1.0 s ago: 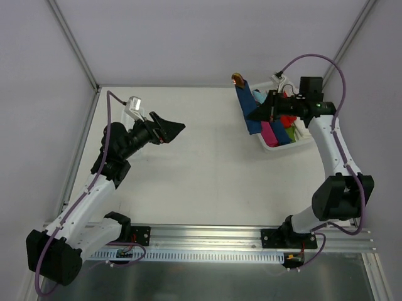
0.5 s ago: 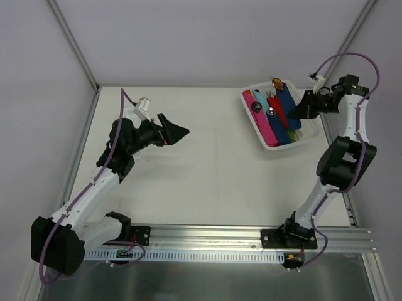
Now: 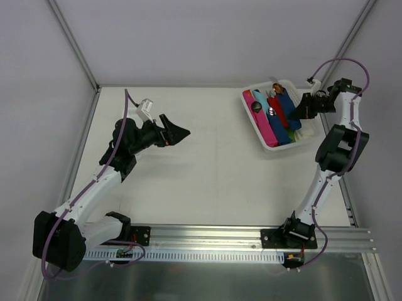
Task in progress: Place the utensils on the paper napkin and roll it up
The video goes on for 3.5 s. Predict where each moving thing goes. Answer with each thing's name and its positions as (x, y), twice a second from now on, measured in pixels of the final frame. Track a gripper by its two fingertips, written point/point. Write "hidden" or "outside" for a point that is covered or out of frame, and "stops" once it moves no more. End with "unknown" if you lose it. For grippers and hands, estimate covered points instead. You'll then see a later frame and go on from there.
navy napkin roll with gold utensils: (288, 107) (289, 116) (288, 121) (288, 122) (290, 121) (294, 120) stops
robot's left gripper: (176, 132)/(189, 131) (178, 132)/(190, 131) (180, 132)/(192, 130) (180, 133)/(192, 131) (180, 133)/(192, 131) (177, 135)/(190, 132) (169, 134)/(185, 130) (152, 135)/(171, 132)
robot's right gripper: (289, 118)/(289, 118) (290, 126)/(290, 126) (289, 131)/(289, 131) (288, 131)/(289, 132) (286, 131)/(291, 132) (290, 128)/(301, 128) (296, 110)/(313, 108) (259, 122)/(276, 115)

